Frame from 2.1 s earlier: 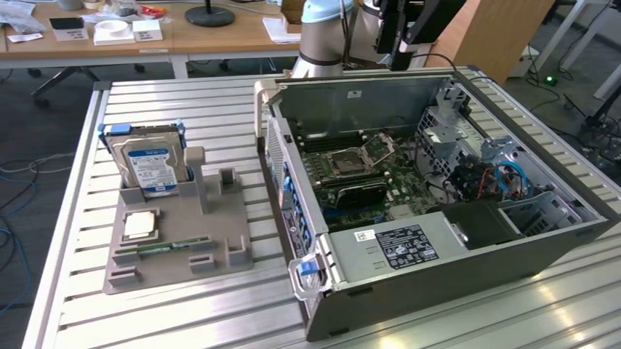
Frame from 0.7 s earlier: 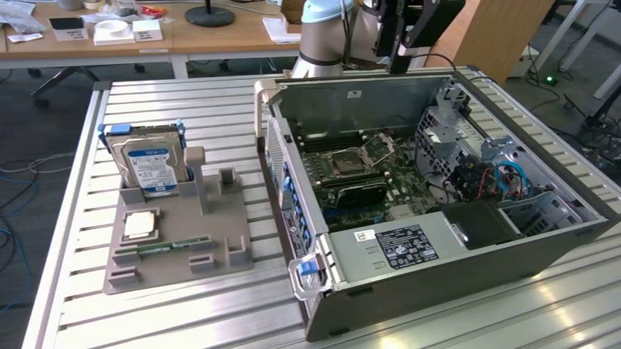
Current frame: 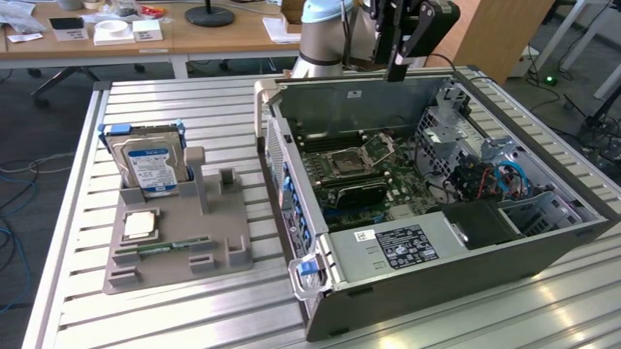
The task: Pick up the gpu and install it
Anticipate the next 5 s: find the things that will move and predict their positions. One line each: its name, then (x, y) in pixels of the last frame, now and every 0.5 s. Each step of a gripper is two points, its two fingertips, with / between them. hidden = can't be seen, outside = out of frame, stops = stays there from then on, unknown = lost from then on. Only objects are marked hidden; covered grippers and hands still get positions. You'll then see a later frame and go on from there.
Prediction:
gripper: (379, 65)/(391, 81) (378, 69)/(389, 86) (377, 73)/(388, 89) (377, 74)/(388, 90) (376, 75)/(388, 91) (376, 76)/(387, 92) (376, 77)/(387, 93) (376, 78)/(387, 94) (375, 79)/(386, 95) stops

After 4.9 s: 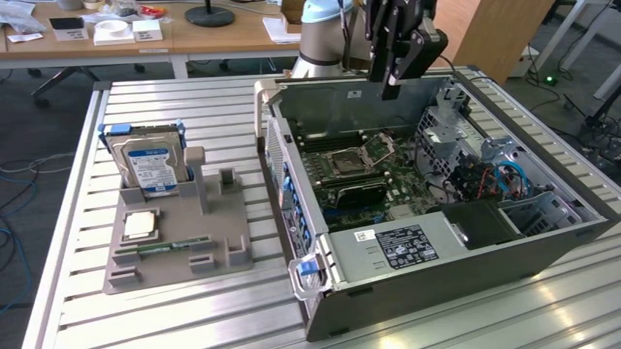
gripper: (374, 83)/(385, 99) (373, 87)/(384, 103) (372, 92)/(382, 108) (370, 97)/(380, 114) (369, 102)/(378, 119) (367, 108)/(376, 125) (365, 113)/(374, 130) (364, 118)/(373, 135) (363, 123)/(371, 139) (361, 127)/(370, 143) (360, 131)/(368, 148)

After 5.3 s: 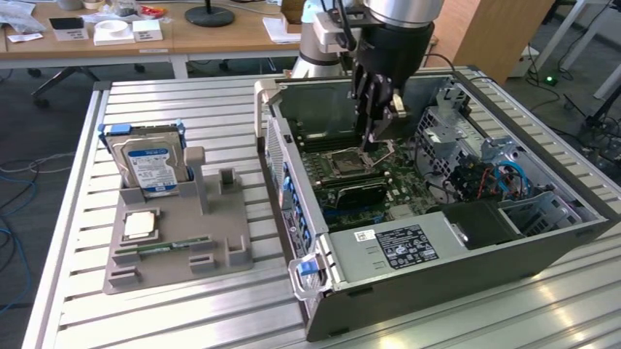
gripper: (359, 134)/(367, 150) (358, 137)/(366, 154) (357, 141)/(364, 158) (355, 145)/(362, 162) (354, 148)/(361, 165) (353, 152)/(360, 168) (352, 155)/(359, 172) (351, 154)/(358, 171) (350, 152)/(356, 168) stops

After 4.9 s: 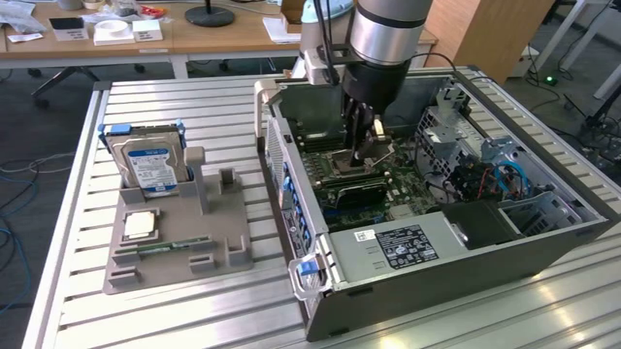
gripper: (348, 149)/(354, 165) (348, 149)/(354, 165) (348, 149)/(354, 165) (348, 149)/(354, 165) (346, 155)/(352, 171) (347, 158)/(353, 174) (349, 162)/(355, 178) (348, 166)/(354, 182) (348, 170)/(353, 186) (347, 174)/(352, 190) (346, 177)/(352, 193)

